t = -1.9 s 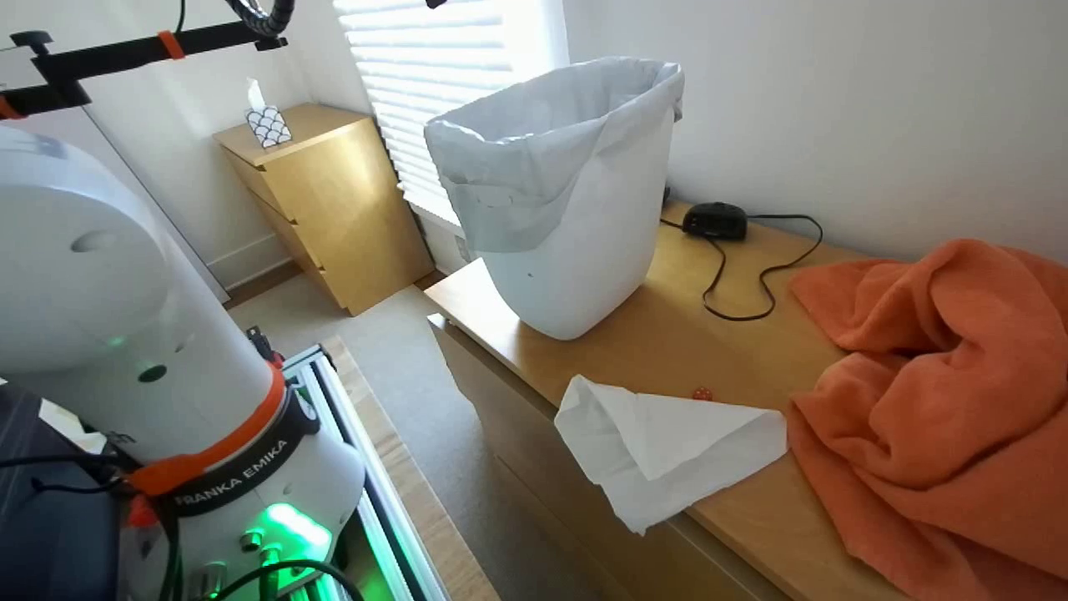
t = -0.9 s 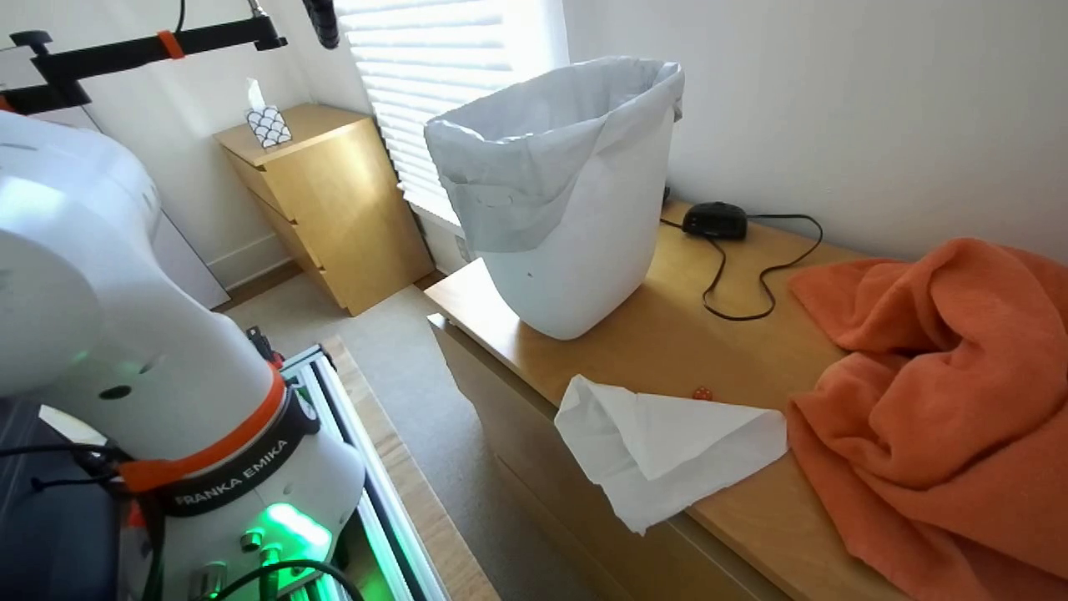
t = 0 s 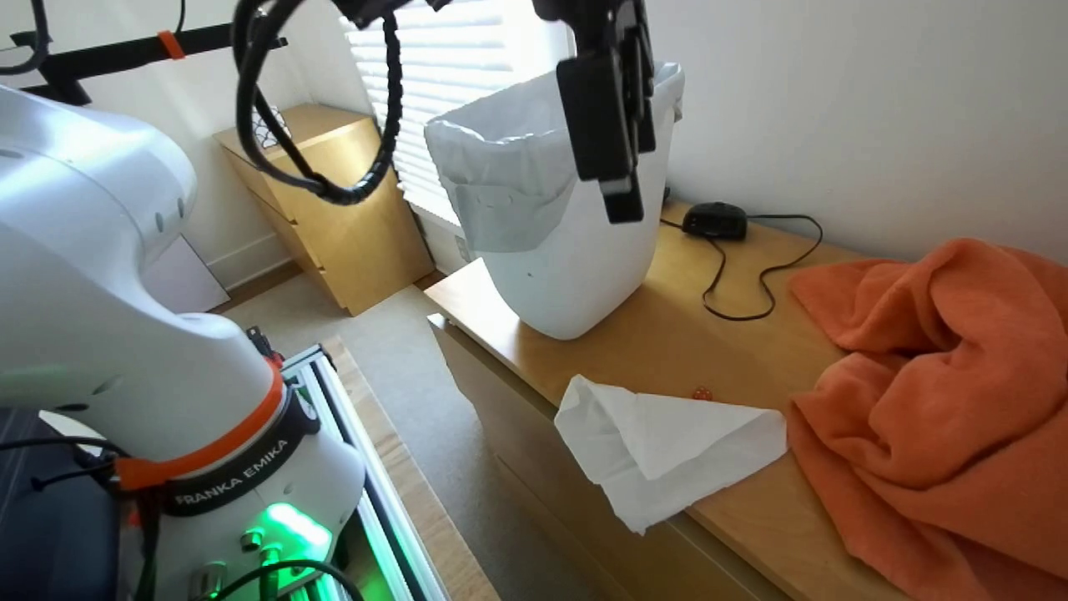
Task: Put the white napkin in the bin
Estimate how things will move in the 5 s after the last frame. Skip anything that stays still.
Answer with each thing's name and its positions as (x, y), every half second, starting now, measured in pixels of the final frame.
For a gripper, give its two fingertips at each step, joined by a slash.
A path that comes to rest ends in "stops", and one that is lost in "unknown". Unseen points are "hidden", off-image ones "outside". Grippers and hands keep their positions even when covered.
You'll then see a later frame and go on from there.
gripper: (630, 215)/(641, 153) (608, 371)/(643, 296) (589, 445)/(633, 368) (609, 451)/(642, 370) (608, 454)/(643, 377) (596, 454)/(630, 385) (605, 451)/(629, 393) (613, 441)/(620, 420) (620, 430)/(620, 430) (635, 415)/(635, 414) (638, 416)/(645, 386)

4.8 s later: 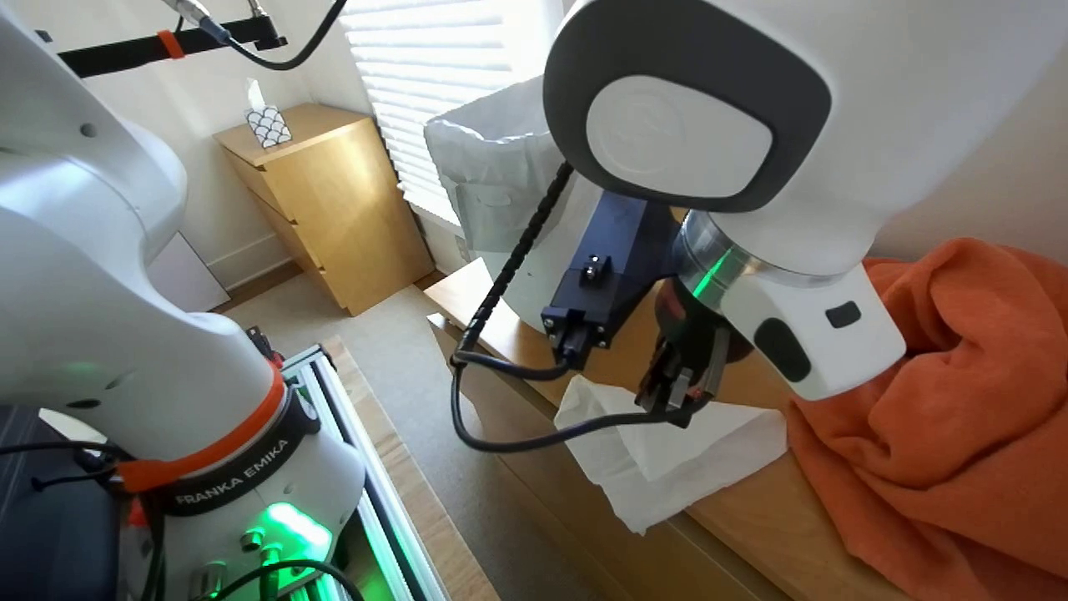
white napkin: (661, 447) (661, 447) (661, 447) (661, 449) (661, 447) (662, 445) (671, 408) (698, 356) (724, 244) (687, 103) (659, 0)
gripper: (643, 405)/(646, 393) (632, 446)/(644, 390) (631, 479)/(646, 406) (636, 472)/(643, 437) (647, 453)/(647, 452) (666, 401)/(666, 400) (671, 315)/(672, 315) (683, 298)/(683, 297) (731, 100)/(731, 99) outside outside

